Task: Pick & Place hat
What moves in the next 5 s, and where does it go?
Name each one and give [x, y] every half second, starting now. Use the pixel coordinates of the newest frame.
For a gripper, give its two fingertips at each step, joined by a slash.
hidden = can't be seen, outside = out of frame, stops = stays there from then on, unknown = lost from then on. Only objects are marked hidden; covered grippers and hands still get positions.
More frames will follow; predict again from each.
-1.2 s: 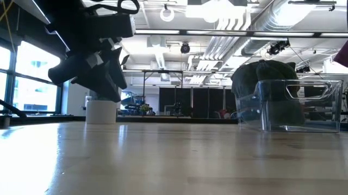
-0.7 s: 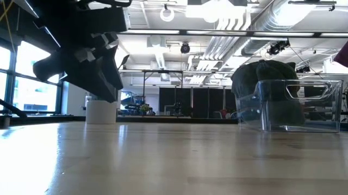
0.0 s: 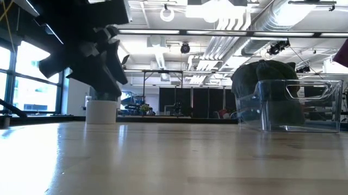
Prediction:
robot's left gripper: [126, 83]/[121, 94] [140, 62]/[133, 68] [127, 43]/[124, 39] [108, 49]/[105, 44] [92, 56]/[91, 54] [84, 48]/[84, 48] [89, 49]/[89, 49] [90, 51]/[90, 51] stops
robot's right gripper: outside outside outside [285, 24]/[285, 24] [279, 38]/[279, 38] [279, 42]/[279, 42] [279, 43]/[279, 43] [274, 47]/[274, 47] [276, 51]/[276, 51] [273, 54]/[273, 54] [273, 54]/[273, 54]

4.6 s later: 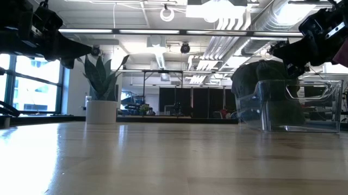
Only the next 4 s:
robot's right gripper: [273, 54]/[273, 54] [274, 52]/[274, 52] [274, 42]/[274, 42] stops

